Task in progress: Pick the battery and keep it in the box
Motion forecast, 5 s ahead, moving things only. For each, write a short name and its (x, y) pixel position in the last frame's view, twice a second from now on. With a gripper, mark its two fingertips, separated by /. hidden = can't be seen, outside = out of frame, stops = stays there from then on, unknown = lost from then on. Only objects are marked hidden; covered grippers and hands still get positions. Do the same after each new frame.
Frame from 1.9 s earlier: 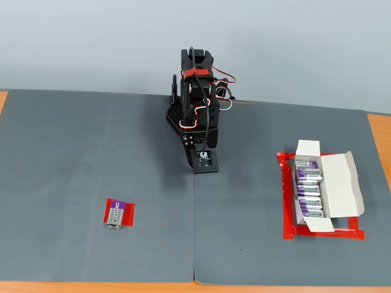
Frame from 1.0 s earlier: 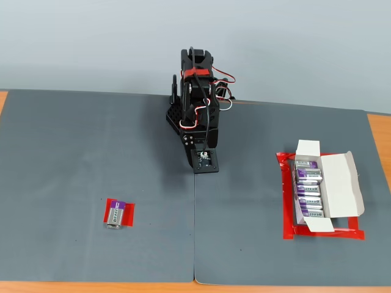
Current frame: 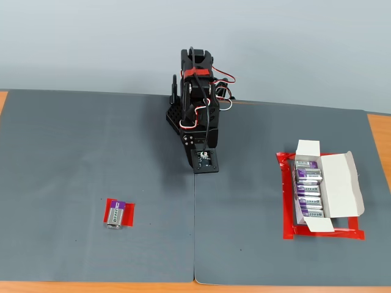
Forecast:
gripper: (193, 174)/(193, 174) (193, 174)/(193, 174) (194, 174)/(194, 174) (179, 180)/(179, 180) (124, 184)/(124, 184) (106, 194)/(106, 193) (110, 208)/(118, 189) (125, 214)/(131, 194) (127, 217)/(132, 197) stops

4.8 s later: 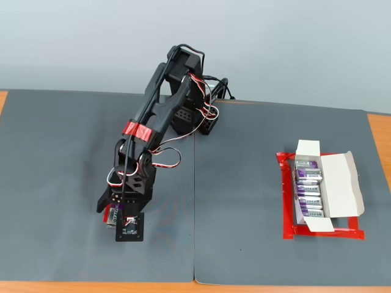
purple and silver 9V battery: (116, 214) hidden hidden hidden (149, 204) (227, 190) (293, 179) (313, 179) (313, 188) (312, 191) (311, 193)
gripper: (125, 218)/(131, 199) (124, 218)/(127, 209) (122, 217)/(125, 210) (114, 215)/(118, 210) (138, 204)/(141, 200) (230, 197)/(228, 194) (300, 177)/(294, 174) (313, 184)/(306, 181) (317, 192)/(308, 189) (321, 190)/(313, 188) (318, 192)/(310, 190)

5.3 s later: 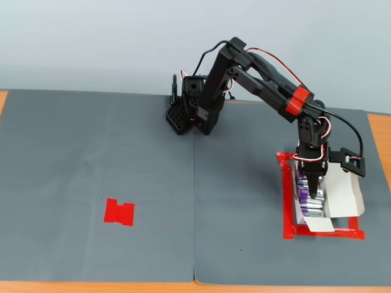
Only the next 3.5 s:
gripper: (320, 189)/(305, 187) (322, 190)/(321, 190) (281, 178)/(281, 178) (196, 158)/(196, 158) (184, 169)/(184, 169) (188, 182)/(188, 182) (189, 174)/(189, 174) (189, 174)/(189, 174)

